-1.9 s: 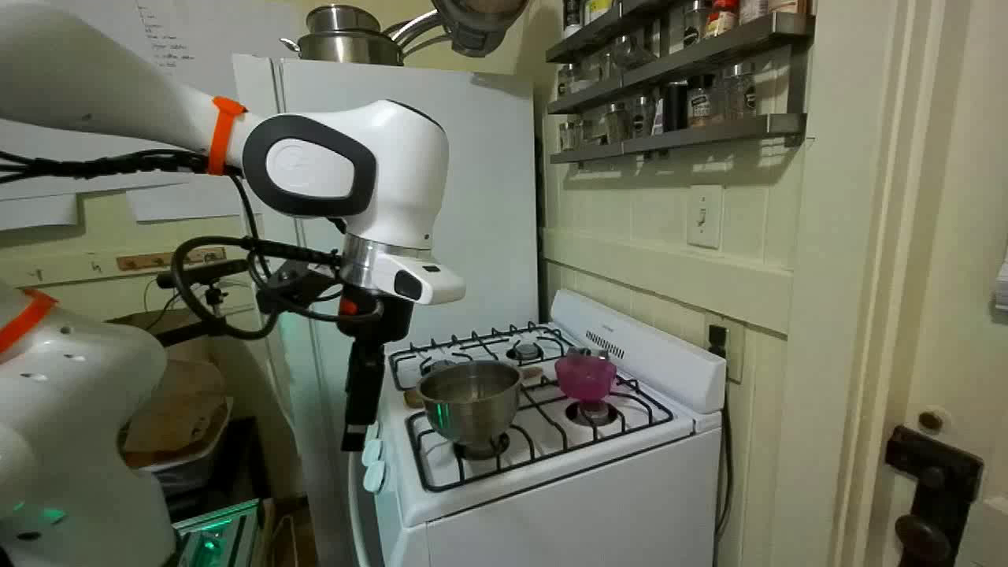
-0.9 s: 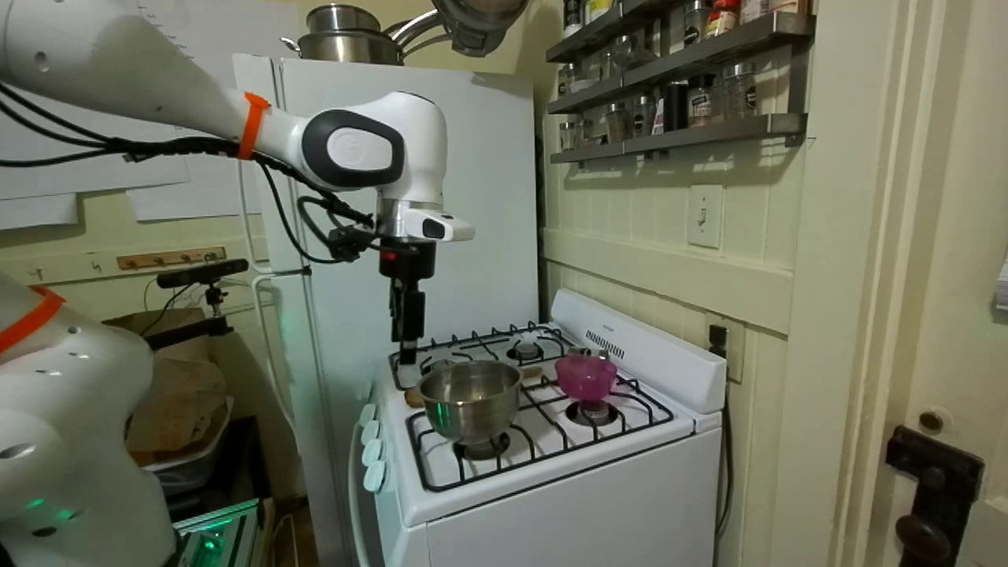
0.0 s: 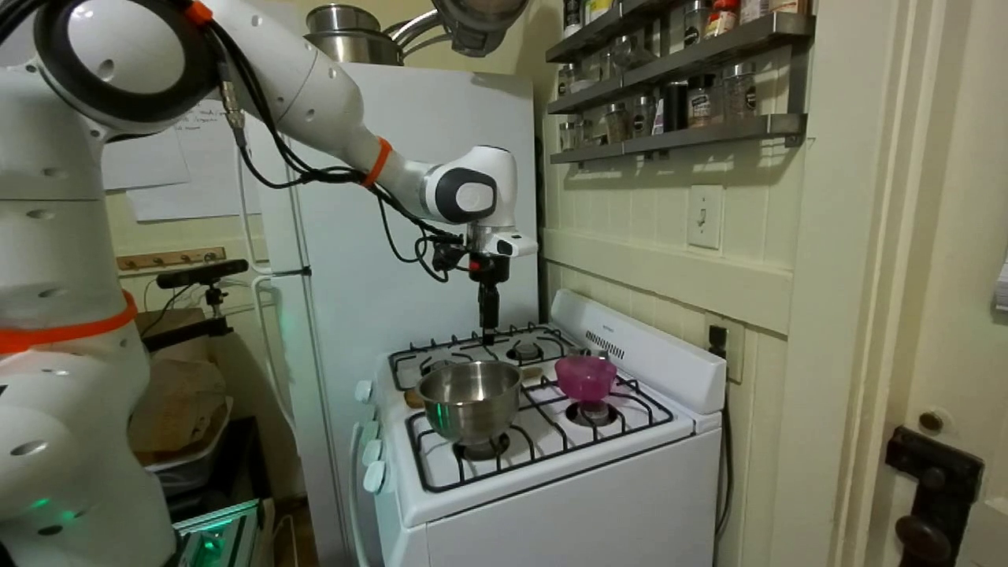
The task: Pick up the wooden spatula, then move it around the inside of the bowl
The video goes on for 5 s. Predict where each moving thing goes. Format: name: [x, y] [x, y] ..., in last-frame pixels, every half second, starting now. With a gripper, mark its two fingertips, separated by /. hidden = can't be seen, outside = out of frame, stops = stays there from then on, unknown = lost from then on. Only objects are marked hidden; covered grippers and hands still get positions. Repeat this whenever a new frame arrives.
wooden spatula: [471, 384] [471, 384] [471, 384] [471, 384] [471, 384] [471, 384] [471, 384] [479, 357] [480, 310] [466, 277] [460, 278]
gripper: [489, 345]/[486, 329] [490, 346]/[486, 329] [486, 364]/[479, 346] [497, 380]/[487, 362] [491, 387]/[484, 375] [486, 389]/[479, 379] [485, 388]/[482, 383] [490, 373]/[487, 369] [498, 307]/[496, 305] [474, 268]/[475, 268] [483, 266]/[484, 268]

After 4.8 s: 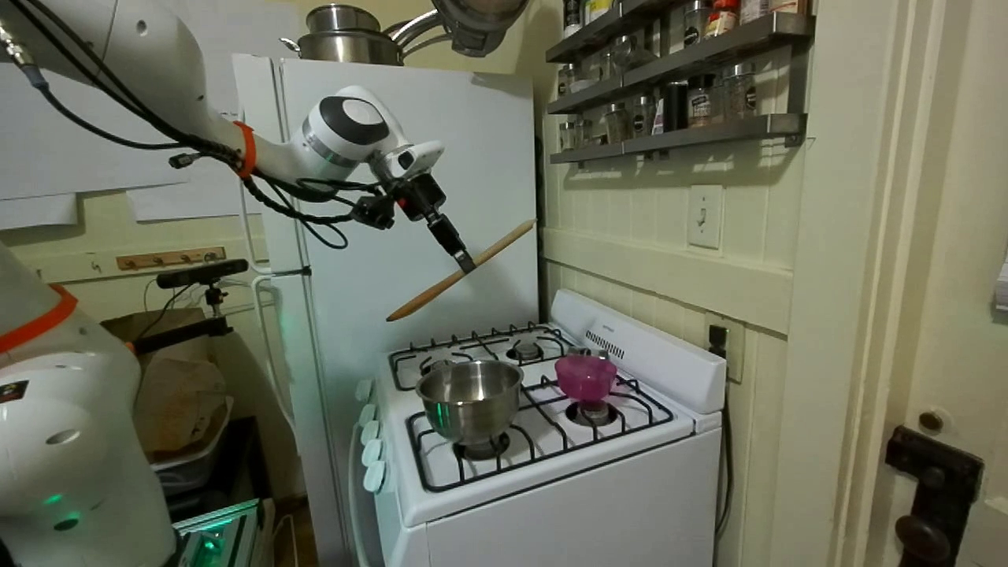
wooden spatula: [458, 274] [463, 284] [468, 294] [472, 302] [472, 299] [473, 297] [485, 301] [504, 316] [506, 329] [500, 329] [488, 334]
gripper: [473, 270]/[474, 270] [500, 254]/[500, 257] [489, 282]/[492, 284] [483, 289]/[487, 290] [483, 288]/[488, 289] [481, 279]/[488, 281] [490, 283]/[498, 285] [513, 304]/[520, 304] [512, 318]/[519, 319] [507, 317]/[512, 318] [496, 322]/[500, 323]

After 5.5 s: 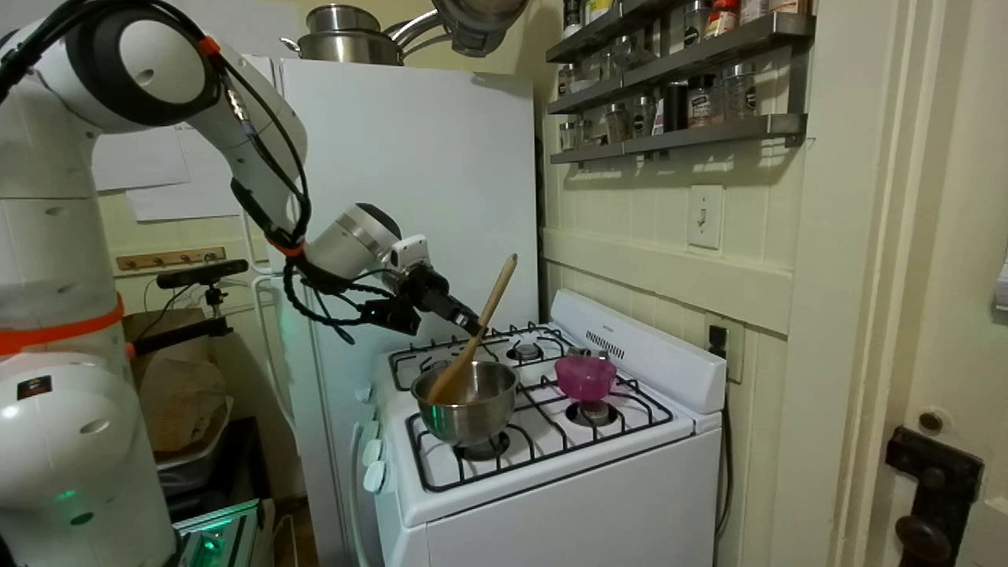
wooden spatula: [474, 340] [474, 344] [493, 342] [506, 338] [517, 334] [522, 332] [523, 332] [525, 330] [529, 325] [533, 315] [535, 308]
stainless steel bowl: [465, 402] [443, 412] [438, 417] [453, 406] [471, 393] [487, 387] [494, 383] [491, 376] [484, 377] [473, 388] [466, 396]
gripper: [480, 329]/[486, 331] [481, 330]/[489, 334] [498, 329]/[506, 333] [518, 332]/[525, 335] [527, 321]/[533, 323] [526, 322]/[532, 324] [528, 316]/[533, 319] [530, 317]/[535, 319] [534, 312]/[538, 314] [537, 301]/[541, 302] [540, 293]/[544, 295]

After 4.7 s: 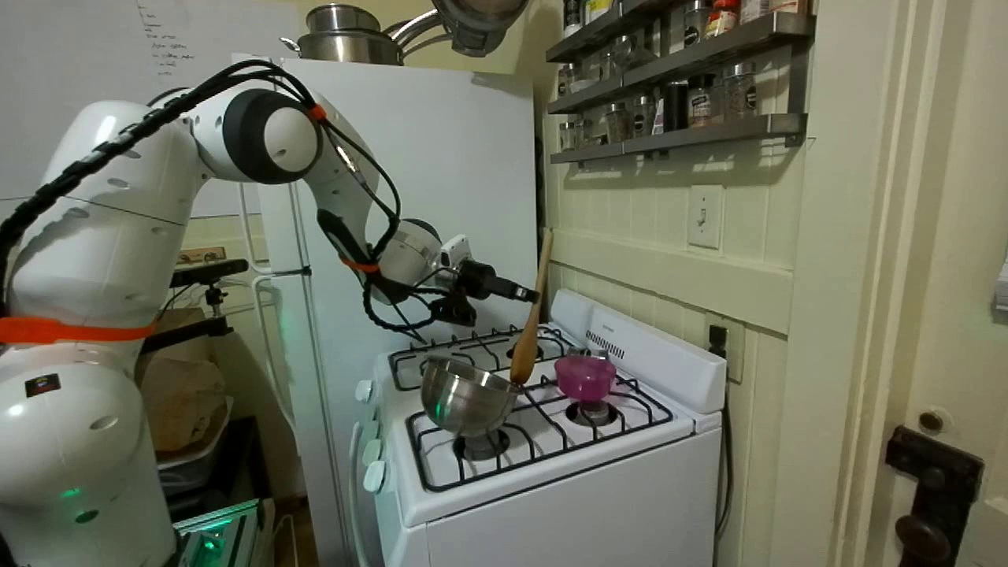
wooden spatula: [534, 310] [536, 305] [538, 301] [540, 297] [530, 306] [520, 316] [510, 325] [497, 334] [493, 346] [489, 362] [485, 374]
gripper: [539, 296]/[543, 298] [540, 294]/[544, 296] [541, 294]/[545, 296] [546, 282]/[549, 284] [551, 280]/[553, 280] [542, 299]/[541, 298] [527, 311]/[526, 309] [515, 321]/[514, 319] [510, 342]/[508, 339] [501, 367]/[499, 364] [494, 381]/[493, 377]

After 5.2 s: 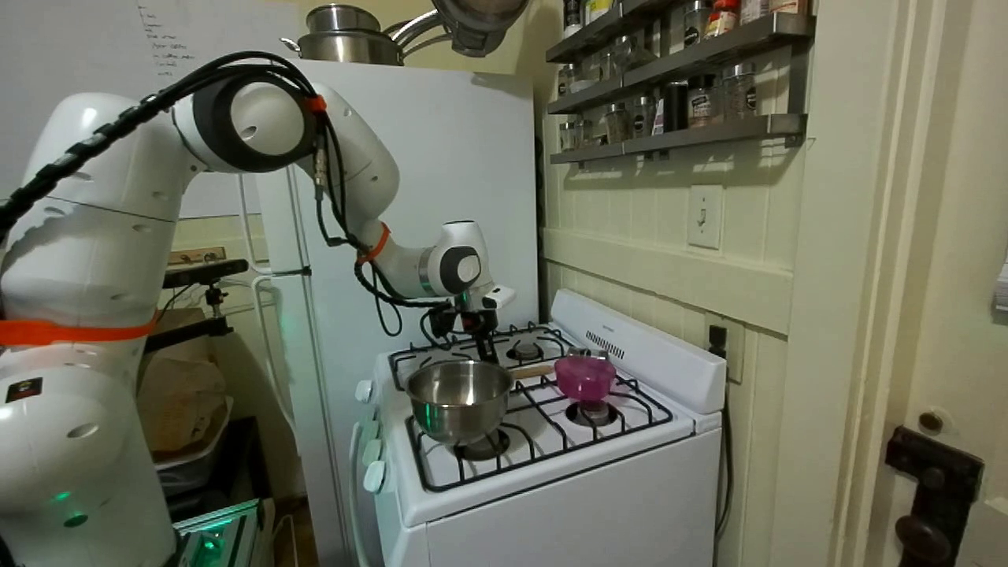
gripper: [494, 384]/[492, 380] [501, 375]/[494, 363] [500, 328]/[489, 314] [472, 307]/[473, 290] [455, 309]/[463, 291] [442, 323]/[456, 305] [444, 334]/[463, 315] [442, 356]/[465, 336] [453, 375]/[477, 353] [468, 380]/[488, 357] [473, 395]/[485, 379]

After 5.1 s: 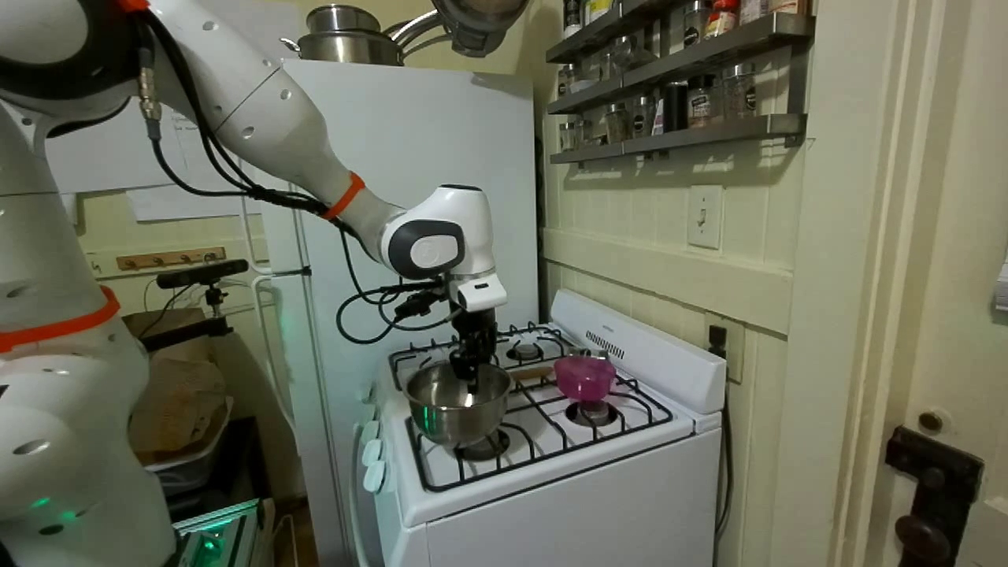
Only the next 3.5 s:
stainless steel bowl: [458, 402] [465, 398] [473, 395] [481, 389] stops
gripper: [474, 394]/[485, 381] [483, 385]/[485, 382] [492, 377]/[493, 374] [498, 372]/[499, 370] [495, 373]/[498, 365] [493, 376]/[499, 356] [478, 330]/[483, 310] [396, 282]/[395, 273]

